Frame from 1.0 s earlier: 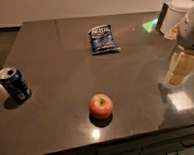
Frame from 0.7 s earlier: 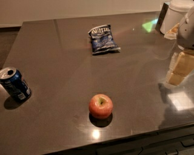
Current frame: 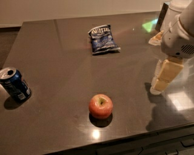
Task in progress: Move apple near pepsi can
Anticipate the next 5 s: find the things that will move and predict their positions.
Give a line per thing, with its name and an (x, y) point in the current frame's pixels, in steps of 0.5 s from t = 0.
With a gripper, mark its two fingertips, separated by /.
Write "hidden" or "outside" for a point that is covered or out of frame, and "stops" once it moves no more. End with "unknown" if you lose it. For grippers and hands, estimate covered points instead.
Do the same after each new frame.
red apple: (101, 106) (101, 106) (101, 106) (101, 106) (101, 106) (101, 106) (100, 105) (100, 103) (99, 101) (92, 99) (84, 97)
robot gripper: (149, 42)/(154, 93) (131, 54)/(137, 106) (117, 64)/(123, 115) (111, 69)/(117, 120) (105, 73)/(111, 126) (100, 76)/(107, 129) (97, 80)/(103, 127) (95, 85)/(99, 121) (92, 89)/(95, 115) (85, 87)/(87, 113) (79, 84)/(80, 110)

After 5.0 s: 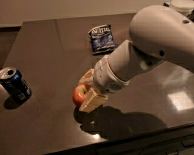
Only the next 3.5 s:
red apple: (84, 97) (69, 94) (54, 92) (44, 91) (40, 90) (38, 90) stops
robot gripper: (79, 84)/(80, 110) (63, 82)/(65, 108) (48, 80)/(49, 105) (39, 79)/(40, 103) (34, 78)/(35, 103) (32, 78)/(34, 102) (32, 78)/(33, 102) (32, 68)/(37, 111)

